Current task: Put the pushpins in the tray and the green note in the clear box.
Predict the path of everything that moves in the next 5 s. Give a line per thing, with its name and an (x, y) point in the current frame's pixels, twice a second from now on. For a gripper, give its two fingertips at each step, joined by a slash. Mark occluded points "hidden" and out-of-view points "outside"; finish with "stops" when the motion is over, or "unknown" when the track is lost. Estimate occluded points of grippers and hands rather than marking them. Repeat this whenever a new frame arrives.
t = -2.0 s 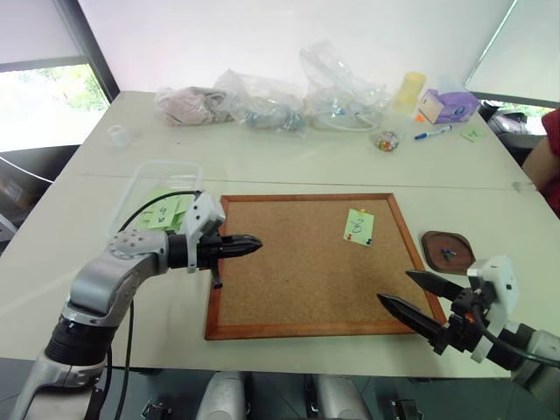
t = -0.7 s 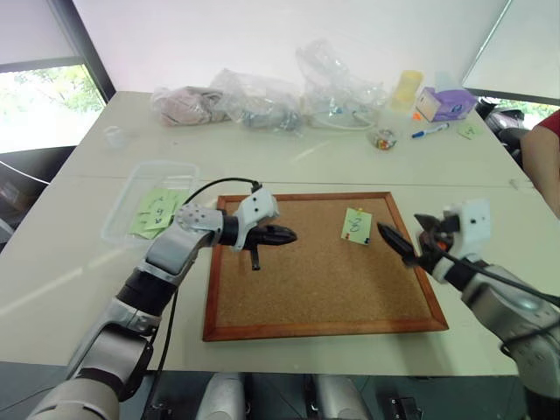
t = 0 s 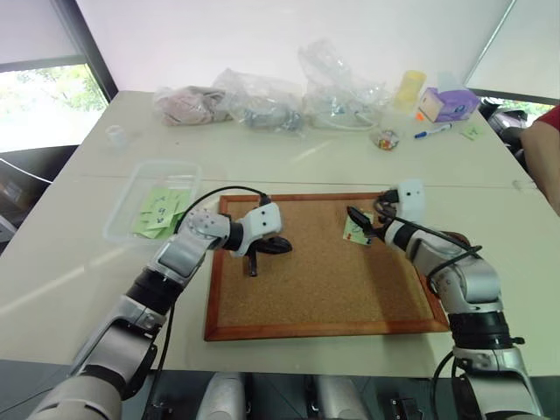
yellow pushpin: (361, 211) hidden hidden hidden hidden hidden hidden hidden (456, 251) stops
left gripper: (292, 249)/(291, 245) (292, 249)/(291, 245) (294, 249)/(292, 245) (296, 251)/(294, 247) (298, 259)/(297, 255) (301, 260)/(299, 255) (296, 254)/(295, 250) (292, 248)/(290, 244) (291, 250)/(289, 246) (292, 255)/(290, 250) (293, 256)/(291, 252)
right gripper: (347, 207)/(381, 199) (355, 208)/(361, 207) (359, 207)/(364, 206) (372, 189)/(376, 187) (450, 228)/(454, 227) (443, 249)/(447, 246) (417, 240)/(434, 237) (391, 232)/(422, 228) (357, 232)/(389, 226) (361, 230)/(370, 228) (363, 231)/(369, 229)

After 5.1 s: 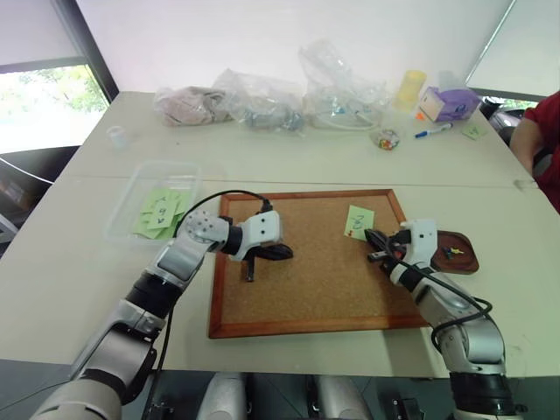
right gripper: (364, 231)/(369, 229) (389, 218)/(393, 216) (429, 218)/(434, 216) (438, 238)/(443, 236) (434, 238)/(439, 236) (430, 237)/(436, 235) (406, 235)/(420, 231) (344, 231)/(377, 224) (333, 232)/(363, 225) (345, 231)/(350, 229) (347, 231)/(352, 229)

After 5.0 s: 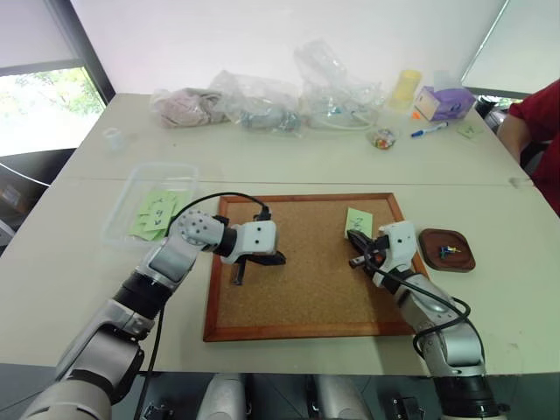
green note marked 8: (358, 226) (378, 209) (376, 202) (376, 195) (360, 198) (337, 209) (336, 205) (335, 200) (336, 200) (313, 184) (313, 186)
left gripper: (285, 262)/(284, 258) (295, 264)/(294, 255) (338, 225)/(336, 212) (365, 194)/(365, 188) (362, 190)/(363, 187) (342, 199)/(343, 196) (340, 193)/(341, 190) (338, 188)/(339, 185) (339, 187)/(340, 185) (316, 171)/(317, 168) (317, 173)/(318, 171)
right gripper: (347, 231)/(352, 229) (367, 211)/(371, 209) (364, 207)/(369, 204) (362, 202)/(367, 200) (372, 194)/(376, 192) (393, 192)/(399, 189) (412, 212)/(417, 210) (431, 233)/(436, 231) (440, 236)/(445, 234) (454, 215)/(460, 213) (431, 246)/(460, 249)

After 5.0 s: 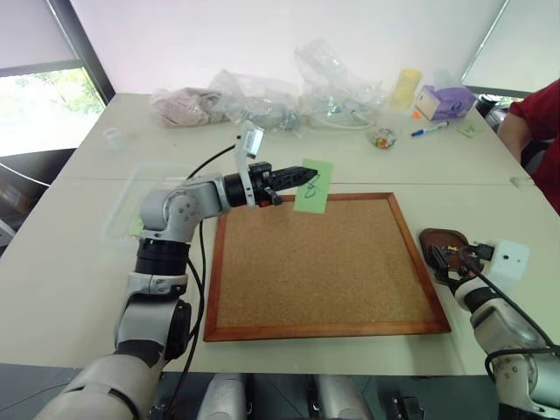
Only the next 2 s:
green note marked 8: (313, 186) (315, 185) (309, 182) (215, 194) (154, 206)
left gripper: (317, 173)/(318, 171) (318, 171)/(319, 169) (312, 170)/(313, 167) (219, 184)/(220, 180) (158, 197)/(160, 192)
right gripper: (431, 246)/(460, 249) (440, 247)/(464, 248) (446, 235)/(452, 235) (363, 226)/(382, 213) (305, 231)/(333, 208)

